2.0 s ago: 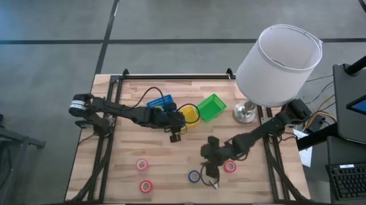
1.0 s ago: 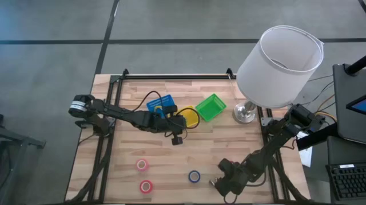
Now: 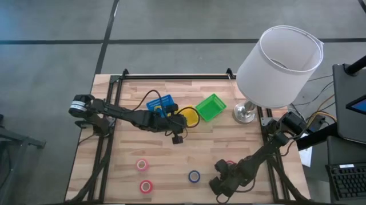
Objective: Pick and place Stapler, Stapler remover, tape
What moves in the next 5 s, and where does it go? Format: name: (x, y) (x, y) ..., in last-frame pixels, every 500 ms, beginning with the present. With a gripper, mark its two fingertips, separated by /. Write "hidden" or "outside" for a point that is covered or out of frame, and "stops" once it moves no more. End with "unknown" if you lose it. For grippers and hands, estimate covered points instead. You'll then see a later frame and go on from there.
robot's left gripper: (186, 120)/(187, 125) (186, 120)/(187, 124) (186, 121)/(186, 125) (173, 117)/(174, 119) (170, 118)/(171, 120) (168, 119)/(168, 121) (168, 119)/(168, 121) (168, 120)/(169, 121) (170, 122)/(170, 124) (171, 124)/(172, 126) (172, 124)/(172, 126)
robot's right gripper: (214, 183)/(221, 178) (217, 180)/(219, 178) (212, 170)/(213, 168) (198, 135)/(198, 134) (191, 118)/(192, 118) (190, 119)/(192, 118) (187, 120)/(191, 117) (182, 129)/(185, 125) (189, 142)/(192, 136) (217, 171)/(218, 165) (229, 167)/(233, 162)

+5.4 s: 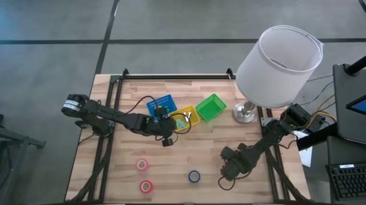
metal staple remover: (188, 117) (188, 117) (188, 117) (188, 117) (187, 117) (184, 120) (181, 124) stops
red tape roll: hidden hidden (208, 135) (207, 123) (206, 116) (206, 117) (205, 121) (203, 124) (205, 123) stops
green plastic basket: (211, 108) (211, 108) (211, 108) (211, 108) (210, 108) (208, 110) (207, 115) (208, 119) stops
robot's left gripper: (175, 123)/(175, 127) (175, 122)/(177, 126) (175, 123)/(176, 127) (175, 123)/(177, 127) (175, 123)/(177, 127) (175, 123)/(177, 127) (176, 123)/(177, 127) (176, 124)/(177, 128) (176, 125)/(177, 129) (176, 136)/(176, 140) (156, 136)/(156, 142)
robot's right gripper: (230, 165)/(233, 160) (226, 164)/(227, 162) (210, 135)/(212, 133) (208, 115)/(210, 114) (209, 113)/(211, 113) (208, 115)/(209, 115) (206, 120)/(210, 119) (203, 125)/(208, 123) (203, 130)/(208, 128) (210, 137)/(214, 133) (220, 145)/(223, 141)

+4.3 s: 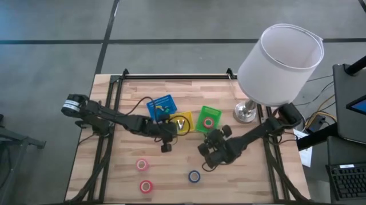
pink tape roll: (142, 165) (142, 165) (142, 165) (143, 165) (145, 166) (146, 167) hidden (150, 169) (168, 155) (186, 142) (204, 135)
robot's left gripper: (177, 132)/(177, 136) (167, 137)/(167, 143) (144, 146)/(144, 152) (142, 159)/(142, 165) (145, 160)/(144, 164) (147, 161)/(147, 162) (157, 156)/(157, 157) (150, 159)/(148, 166) (156, 158)/(156, 160) (184, 130)/(185, 132) (204, 128)/(205, 130)
robot's right gripper: (204, 134)/(208, 131) (218, 141)/(222, 137) (217, 154)/(219, 149) (214, 156)/(215, 151) (218, 161)/(219, 156) (224, 160)/(225, 155) (221, 159)/(222, 154) (220, 161)/(222, 156) (217, 155)/(219, 151) (211, 150)/(214, 144) (210, 145)/(214, 139)

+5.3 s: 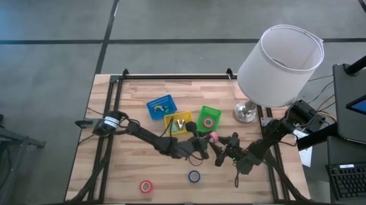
pink tape roll: (213, 137) (212, 136) (212, 134) (211, 131) (210, 127) (208, 125) (204, 127) (201, 128) stops
robot's left gripper: (211, 131)/(212, 133) (210, 129)/(211, 131) (209, 128)/(210, 131) (202, 123)/(204, 130) (190, 118)/(193, 125) (184, 116)/(187, 123) (183, 116)/(185, 123) (179, 115)/(181, 122) (188, 126)/(189, 133) (199, 129)/(198, 137) (200, 124)/(199, 131)
robot's right gripper: (209, 142)/(213, 136) (210, 140)/(213, 137) (210, 139)/(212, 136) (210, 135)/(213, 132) (209, 131)/(212, 129) (207, 129)/(209, 128) (203, 131)/(208, 128) (203, 134)/(208, 131) (205, 143)/(208, 138) stops

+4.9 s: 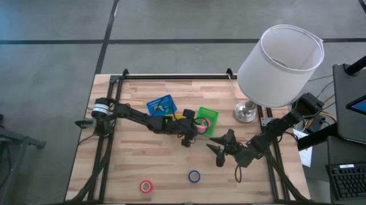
red tape roll: (146, 186) (146, 186) (146, 186) (146, 186) (146, 186) (146, 186) (146, 186) (146, 186) (146, 186) (150, 184) (178, 153)
robot's left gripper: (200, 124)/(199, 131) (199, 123)/(199, 127) (201, 126)/(200, 130) (199, 125)/(198, 129) (201, 123)/(200, 129) (198, 130)/(195, 137) (176, 148)/(173, 156) (150, 172)/(148, 180) (150, 180)/(148, 187) (153, 180)/(153, 181) (186, 145)/(186, 147)

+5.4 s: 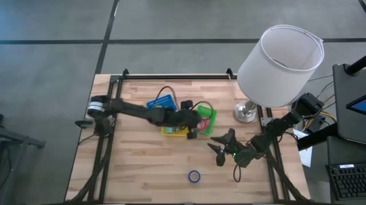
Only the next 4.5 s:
robot's left gripper: (201, 118)/(201, 120) (204, 113)/(204, 115) (201, 114)/(201, 116) (200, 113)/(201, 117) (193, 119)/(193, 125) (177, 131)/(177, 138) stops
robot's right gripper: (208, 143)/(211, 138) (209, 149)/(211, 144) (209, 149)/(212, 143) (209, 149)/(212, 143) (207, 152)/(209, 146) (196, 170)/(197, 162) (195, 178)/(196, 171) (195, 176)/(196, 169) (196, 174)/(196, 169) (197, 166)/(197, 164)

